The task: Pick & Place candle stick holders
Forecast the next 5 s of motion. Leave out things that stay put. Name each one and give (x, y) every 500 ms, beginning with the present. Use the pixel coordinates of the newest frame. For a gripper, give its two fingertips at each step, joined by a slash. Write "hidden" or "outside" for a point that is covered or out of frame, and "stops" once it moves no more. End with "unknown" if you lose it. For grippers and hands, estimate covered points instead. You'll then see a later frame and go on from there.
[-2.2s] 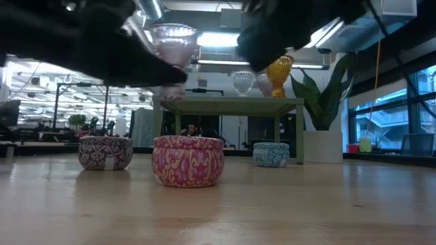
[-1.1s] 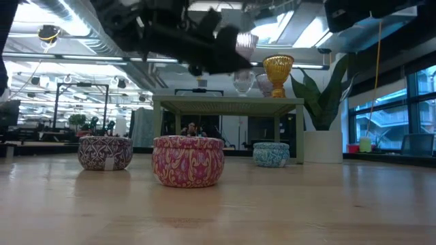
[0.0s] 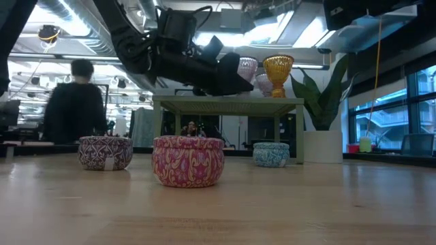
robot's left gripper: (246, 91)/(252, 89) (244, 92)/(252, 90) (245, 91)/(254, 88) (243, 89)/(252, 86) (239, 93)/(248, 93) (231, 89)/(239, 90) (229, 89)/(235, 90) (232, 90)/(232, 90) (235, 93)/(235, 93) (237, 93)/(237, 93) (238, 90)/(238, 90)

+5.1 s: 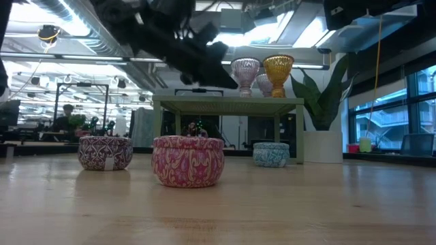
robot's left gripper: (236, 87)/(236, 87) (184, 53)/(184, 51) (119, 87)/(111, 73) (120, 141)/(97, 139) (125, 127)/(105, 124) (127, 128)/(107, 121) (125, 146)/(103, 142) (125, 144)/(102, 139) (126, 144)/(105, 139) (134, 138)/(116, 132) (122, 139)/(95, 131)

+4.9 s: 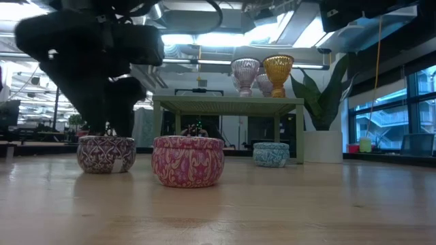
dark purple patterned candle tin: (106, 154) (103, 155) (112, 149) (123, 142) (134, 135) (176, 87) (195, 72) (201, 81) (206, 89) (213, 91) (217, 97)
robot's left gripper: (125, 140)/(100, 130) (121, 138)/(93, 133) (118, 147)/(93, 143) (119, 147)/(97, 143) (144, 128)/(130, 121) (180, 75)/(179, 69) (187, 73)/(191, 72) (187, 96)/(192, 94) (202, 91)/(208, 89) (209, 91)/(215, 88) (217, 96)/(222, 94)

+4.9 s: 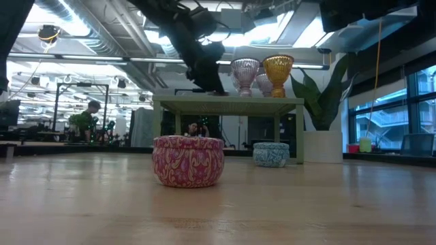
pink patterned candle tin: (188, 161) (188, 161) (188, 161) (188, 161) (188, 161) (188, 161) (188, 161) (188, 162) (189, 161) (193, 160) (196, 143)
robot's left gripper: (216, 96)/(222, 94) (214, 96)/(220, 96) (210, 81)/(215, 86) (214, 37)/(217, 19) (205, 44)/(190, 4) (201, 123)/(188, 106) (201, 150)/(189, 143) (198, 153)/(186, 142) (200, 151)/(186, 146) (200, 158)/(182, 162) (213, 146)/(203, 145)

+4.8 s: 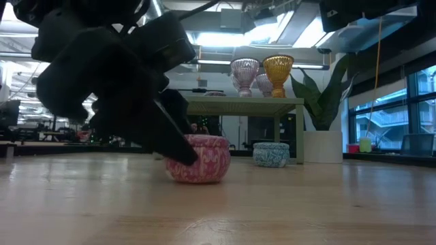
pink patterned candle tin: (198, 159) (194, 120) (191, 81) (185, 78) (181, 93) (184, 96) stops
robot's left gripper: (205, 155)/(192, 157) (223, 99)/(225, 90) (193, 56)/(202, 49) (179, 78)/(189, 76) (178, 97)/(188, 97) (182, 97)/(191, 96) (182, 97)/(191, 96) (183, 96)/(192, 95) (193, 39)/(197, 32) (180, 41)/(162, 11) (175, 32)/(148, 9)
robot's right gripper: (328, 1)/(328, 1) (329, 1)/(328, 1) (329, 1)/(328, 1) (328, 0)/(328, 1) (328, 0)/(328, 1) (329, 2)/(328, 2) (329, 2)/(328, 2) (329, 2)/(328, 2) (329, 2)/(328, 2) outside outside

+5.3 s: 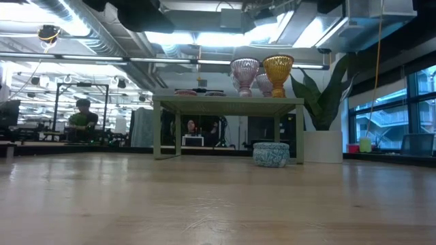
robot's left gripper: (171, 29)/(142, 2) (178, 23)/(156, 0) (183, 31)/(168, 12) (187, 44)/(185, 28) (187, 47)/(188, 32) stops

